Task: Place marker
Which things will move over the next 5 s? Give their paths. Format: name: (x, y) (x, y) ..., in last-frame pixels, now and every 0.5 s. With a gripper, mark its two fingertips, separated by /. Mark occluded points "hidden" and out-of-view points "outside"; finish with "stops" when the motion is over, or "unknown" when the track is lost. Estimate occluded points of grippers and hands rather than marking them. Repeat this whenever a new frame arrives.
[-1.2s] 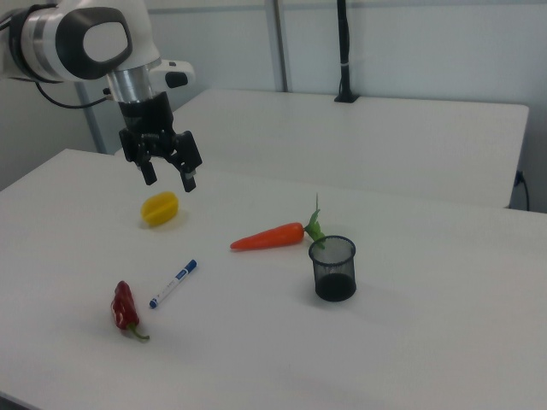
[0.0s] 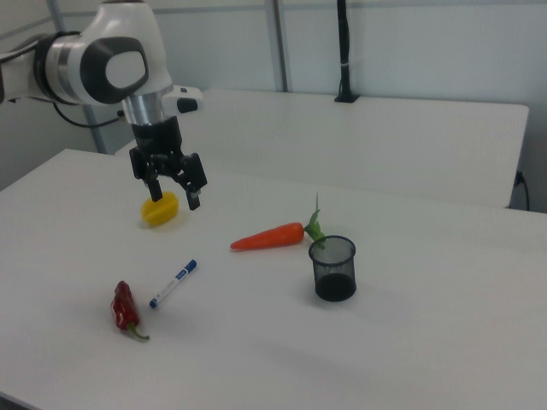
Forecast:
blue and white marker: (174, 284) (174, 284) (174, 284) (174, 284) (177, 286) (173, 268) (169, 248) (189, 228) (231, 218) (286, 217) (339, 216)
gripper: (196, 209)/(161, 202) (201, 238)/(170, 230) (200, 265)/(170, 258) (204, 277)/(177, 271) (197, 278)/(186, 275) (195, 274)/(189, 272) (187, 245)/(182, 244) (200, 213)/(195, 211) (259, 217)/(253, 215) (319, 199)/(313, 197) (355, 197)/(349, 195)

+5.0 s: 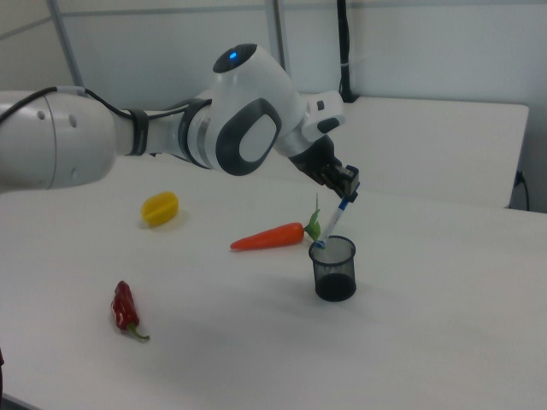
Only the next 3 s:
blue and white marker: (338, 215) (340, 225) (340, 237) (338, 251) (337, 260) stops
gripper: (354, 197)/(348, 195) (360, 205)/(354, 204) (356, 215)/(350, 213) (359, 216)/(345, 212) (359, 211)/(326, 201) (303, 204)/(271, 197) (234, 197)/(201, 192)

